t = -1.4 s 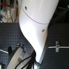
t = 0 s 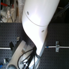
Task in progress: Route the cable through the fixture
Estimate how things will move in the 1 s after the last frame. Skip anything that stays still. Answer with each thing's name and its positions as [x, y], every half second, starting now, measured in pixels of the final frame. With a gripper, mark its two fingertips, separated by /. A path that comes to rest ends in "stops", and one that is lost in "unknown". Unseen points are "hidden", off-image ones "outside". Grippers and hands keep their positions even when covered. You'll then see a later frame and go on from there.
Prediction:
robot's right gripper: [22, 35]/[22, 35] [19, 33]/[20, 33] [20, 31]/[20, 31]

